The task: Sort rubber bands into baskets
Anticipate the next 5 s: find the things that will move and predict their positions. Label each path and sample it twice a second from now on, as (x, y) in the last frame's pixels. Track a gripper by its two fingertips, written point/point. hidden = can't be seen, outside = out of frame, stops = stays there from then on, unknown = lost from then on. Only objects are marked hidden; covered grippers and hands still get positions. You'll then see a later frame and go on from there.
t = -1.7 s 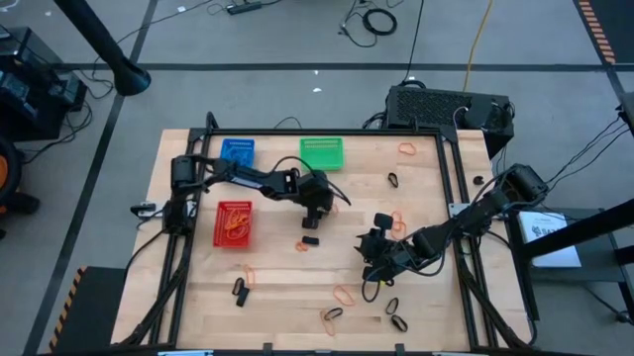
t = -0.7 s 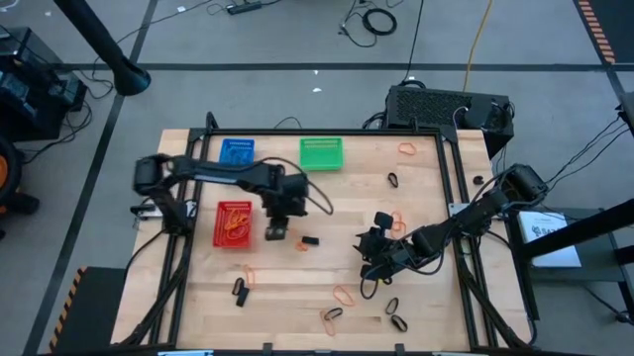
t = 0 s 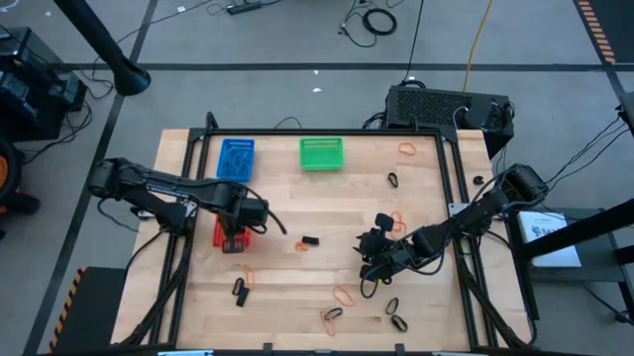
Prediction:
orange rubber band: (398, 230) (398, 230) (398, 230) (398, 230) hidden hidden hidden (352, 228) (346, 233) stops
robot's left gripper: (240, 231)/(240, 231) (229, 222)/(229, 225) (227, 227)/(228, 234) (260, 240)/(260, 247) (312, 279)/(309, 289) (318, 294)/(315, 303) (320, 295)/(316, 304) (323, 268)/(322, 278) (323, 231)/(325, 238) (338, 237)/(339, 244) (340, 235)/(341, 242)
robot's right gripper: (354, 247)/(356, 238) (354, 246)/(356, 238) (354, 246)/(356, 237) (355, 237)/(358, 229) (390, 211)/(396, 205) (399, 214)/(405, 208) (402, 207)/(402, 206) (367, 206)/(367, 206) (339, 228)/(339, 228) stops

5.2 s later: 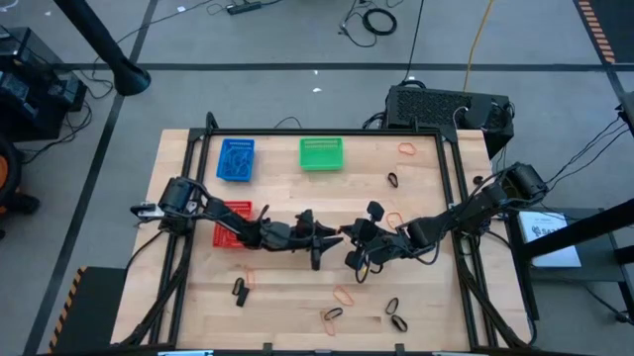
robot's left gripper: (341, 232)/(343, 239) (343, 236)/(343, 237) (337, 233)/(337, 233) (262, 223)/(262, 223) (238, 215)/(238, 216) (236, 218)/(239, 223) (236, 218)/(239, 224) (266, 218)/(269, 224) stops
robot's right gripper: (340, 228)/(340, 228) (340, 228)/(340, 228) (342, 233)/(345, 225) (344, 235)/(347, 227) (343, 235)/(347, 226) (344, 235)/(347, 226) (346, 229)/(349, 220) (377, 161)/(385, 156) (398, 146)/(406, 143) (393, 147)/(401, 145) (395, 150)/(398, 150)

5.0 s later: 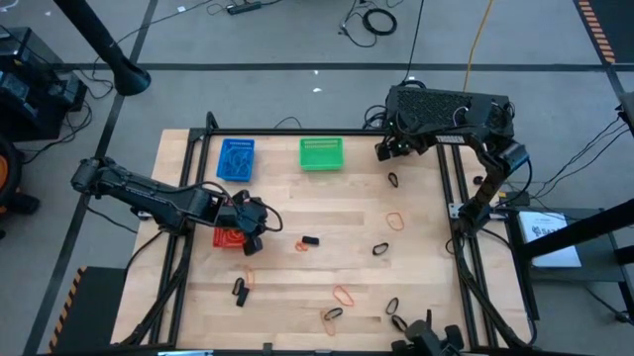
orange rubber band: hidden hidden (352, 201) (337, 235) (326, 259) (324, 260) (322, 259) (319, 253) (297, 242) hidden hidden
robot's left gripper: (267, 222)/(269, 229) (276, 222)/(277, 230) (294, 241)/(294, 249) (321, 254)/(321, 262) (324, 261)/(323, 270) (325, 260)/(324, 268) (324, 262)/(324, 263) (323, 255)/(323, 256) (287, 238)/(287, 238) (241, 226)/(241, 227) (240, 227)/(242, 232)
robot's right gripper: (395, 150)/(398, 150) (388, 147)/(388, 147) (369, 174)/(369, 174) (334, 239)/(334, 238) (324, 262)/(324, 262) (321, 263)/(321, 263) (320, 262)/(320, 262) (324, 259)/(323, 250) stops

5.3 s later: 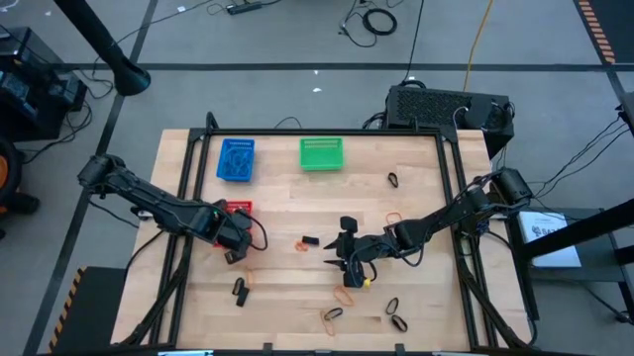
orange rubber band: (327, 322) (327, 322) (327, 322) (327, 322) (327, 322) (327, 322) (327, 322) (328, 321) (301, 290) hidden hidden
robot's left gripper: (238, 230)/(241, 236) (254, 236)/(255, 242) (299, 249)/(298, 256) (317, 290)/(314, 297) (331, 313)/(327, 320) (328, 309)/(324, 316) (327, 309)/(324, 316) (327, 314)/(326, 314) (312, 289)/(312, 289) (247, 227)/(247, 227) (228, 216)/(228, 216)
robot's right gripper: (324, 261)/(324, 249) (324, 261)/(324, 249) (332, 268)/(331, 256) (344, 293)/(342, 281) (344, 294)/(342, 282) (344, 294)/(342, 282) (344, 294)/(342, 282) (344, 294)/(342, 282) (344, 294)/(342, 282) (344, 294)/(342, 282) (341, 286)/(339, 274)

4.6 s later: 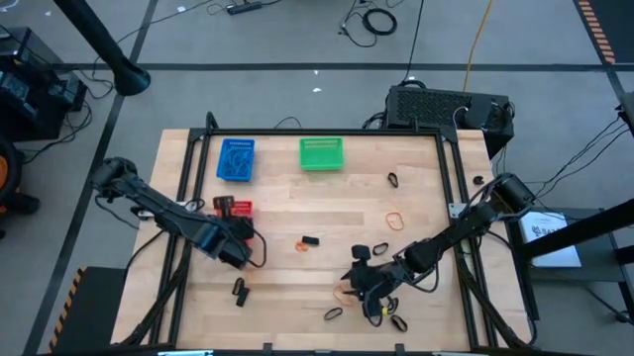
robot's left gripper: (240, 223)/(240, 223) (227, 215)/(227, 215) (231, 217)/(231, 218) (235, 217)/(235, 219) (244, 215)/(246, 221) (295, 237)/(295, 244) (306, 245)/(306, 252) (303, 241)/(303, 248) (300, 243)/(300, 244) (266, 229)/(266, 230) (236, 224)/(236, 224)
robot's right gripper: (343, 292)/(341, 280) (341, 286)/(339, 274) (340, 284)/(339, 272) (332, 260)/(333, 249) (331, 255)/(332, 244) (332, 260)/(332, 249) (332, 260)/(333, 249) (331, 255)/(332, 244) stops

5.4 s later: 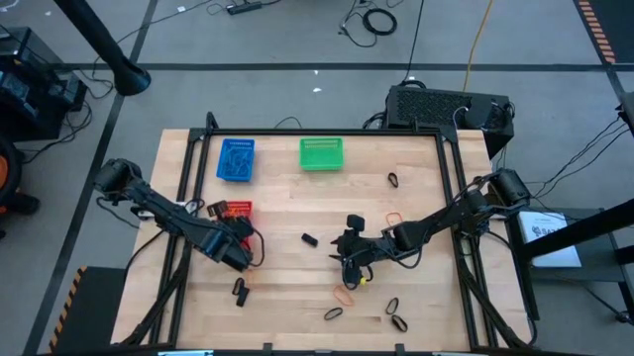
orange rubber band: (394, 221) (394, 221) hidden hidden hidden hidden (350, 224) (349, 235) (347, 252) (345, 263) (345, 265)
robot's left gripper: (236, 225)/(238, 229) (238, 221)/(240, 229) (249, 224)/(250, 232) (252, 225)/(254, 234) (254, 226)/(256, 235) (255, 227)/(257, 236) (302, 258)/(301, 268) (327, 253)/(327, 263) (342, 262)/(341, 271) stops
robot's right gripper: (330, 255)/(331, 244) (335, 254)/(336, 243) (373, 223)/(379, 215) (379, 220)/(386, 214) (382, 219)/(390, 213) (387, 223)/(390, 221) (368, 215)/(368, 215) (343, 240)/(343, 240) (347, 260)/(347, 260) (346, 267)/(346, 267) (345, 268)/(345, 268)

